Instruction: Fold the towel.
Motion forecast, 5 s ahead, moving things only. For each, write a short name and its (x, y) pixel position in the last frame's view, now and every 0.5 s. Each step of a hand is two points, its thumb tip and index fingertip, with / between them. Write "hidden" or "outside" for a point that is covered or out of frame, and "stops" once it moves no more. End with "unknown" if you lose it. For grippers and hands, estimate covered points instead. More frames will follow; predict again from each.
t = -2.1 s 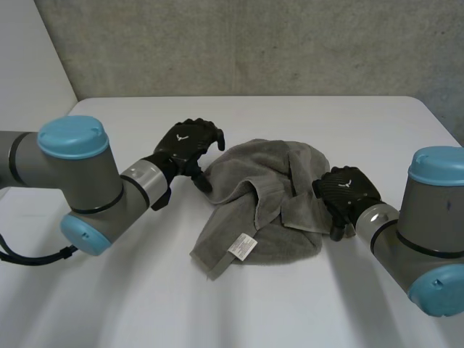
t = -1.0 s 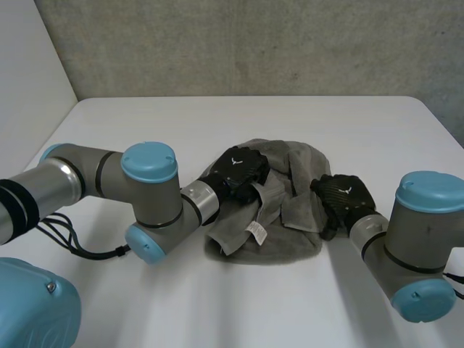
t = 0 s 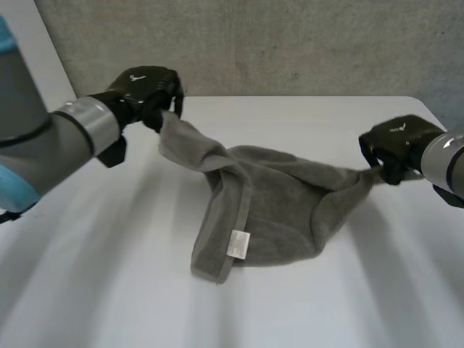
gray towel: (265, 199) (219, 60) (208, 94) (241, 180) (262, 225) (250, 233) (236, 243) stops
left hand: (161, 129)/(177, 117) outside (85, 41)/(104, 31) (123, 135)/(146, 119) (134, 151)/(160, 109) (134, 147)/(144, 85) (138, 164)/(148, 103) (141, 181)/(153, 123) (149, 201)/(162, 143) (147, 236)/(156, 189) (145, 270)/(151, 236)
right hand: (389, 181)/(373, 166) outside (385, 70)/(367, 51) (403, 128)/(376, 101) (359, 153)/(320, 98) (315, 176)/(289, 133) (308, 194)/(286, 158) (307, 199)/(288, 170) (308, 170)/(296, 159) (285, 184)/(266, 166) (261, 198)/(237, 172)

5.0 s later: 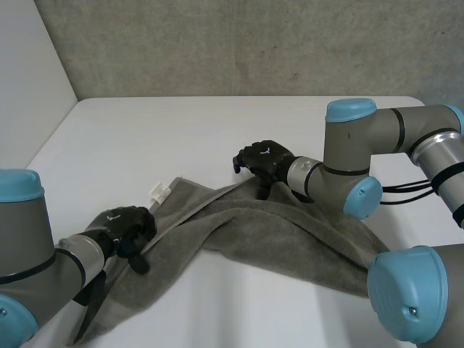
gray towel: (236, 244) (235, 241) (233, 239) (233, 236) (230, 227) (221, 198) (212, 168) (216, 170) (220, 173) (219, 172) (203, 175)
left hand: (145, 270)/(151, 236) (139, 254)/(149, 226) (133, 237)/(148, 216) (132, 230)/(147, 208) (132, 222)/(147, 201) (140, 215)/(153, 196) (147, 207)/(158, 191) (151, 207)/(167, 170) (167, 206)/(184, 154) (171, 196)/(181, 163) (111, 212)/(111, 192)
right hand: (261, 198)/(237, 172) (254, 197)/(234, 175) (248, 196)/(231, 178) (251, 184)/(235, 169) (257, 175)/(242, 161) (276, 174)/(261, 160) (294, 173)/(280, 159) (305, 183)/(289, 162) (324, 194)/(310, 163) (324, 208)/(315, 175) (311, 214)/(300, 181)

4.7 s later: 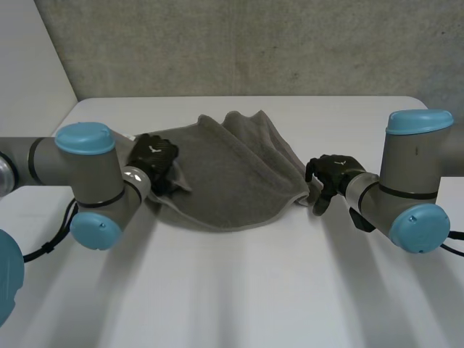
gray towel: (218, 171) (193, 178) (192, 181) (191, 183) (191, 180) (191, 177) (192, 174) (193, 172) (193, 171) (193, 167) (229, 170)
left hand: (167, 190)/(173, 170) (75, 227)/(70, 207) (88, 247)/(101, 213) (97, 259)/(123, 217) (94, 244)/(113, 214) (90, 228)/(103, 207) (79, 206)/(88, 187) (70, 190)/(77, 174) (70, 188)/(77, 173) (73, 191)/(81, 175) (84, 192)/(93, 175)
right hand: (318, 213)/(308, 181) (307, 215)/(294, 182) (306, 215)/(294, 182) (307, 215)/(294, 182) (310, 214)/(297, 181) (312, 213)/(299, 181) (304, 214)/(293, 183) (282, 213)/(273, 183) (282, 209)/(275, 184) (296, 189)/(287, 176) (370, 170)/(355, 158)

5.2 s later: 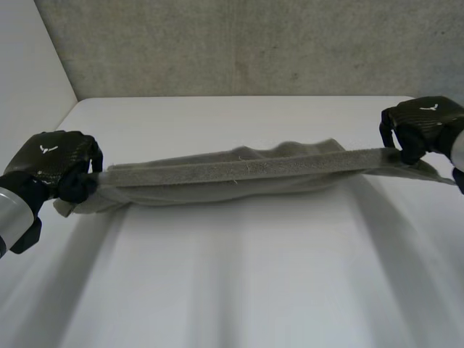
gray towel: (249, 175) (243, 191) (244, 194) (244, 194) (244, 194) (244, 194) (243, 198) (243, 203) stops
left hand: (87, 191)/(96, 173) (91, 175)/(101, 160) (125, 172)/(131, 133) (119, 167)/(125, 123) (106, 214)/(119, 170) (106, 215)/(118, 168) (121, 201)/(134, 151) (135, 187)/(149, 135) (150, 186)/(164, 138) (165, 205)/(176, 172) (175, 222)/(186, 198)
right hand: (408, 160)/(390, 149) (373, 153)/(356, 144) (341, 162)/(331, 141) (355, 125)/(336, 72) (378, 208)/(356, 162) (378, 223)/(365, 197) (339, 211)/(319, 174) (301, 199)/(274, 151) (286, 200)/(257, 151) (307, 220)/(285, 182) (322, 236)/(307, 208)

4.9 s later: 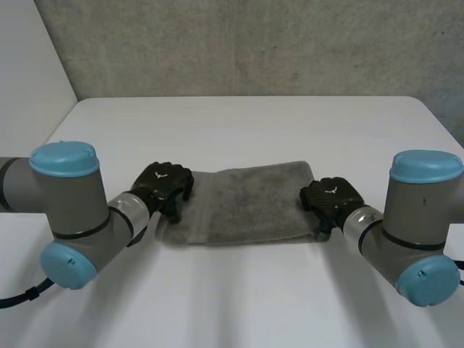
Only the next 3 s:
gray towel: (243, 205) (246, 208) (269, 213) (246, 220) stops
left hand: (175, 220)/(186, 199) (177, 225)/(187, 187) (177, 179)/(189, 123) (183, 176)/(192, 120) (205, 215)/(214, 164) (188, 182)/(190, 127) (156, 124)/(153, 62)
right hand: (323, 237)/(307, 208) (319, 227)/(310, 204) (332, 185)/(317, 160) (236, 227)/(200, 187) (266, 232)/(237, 182) (323, 176)/(309, 110) (368, 113)/(365, 36)

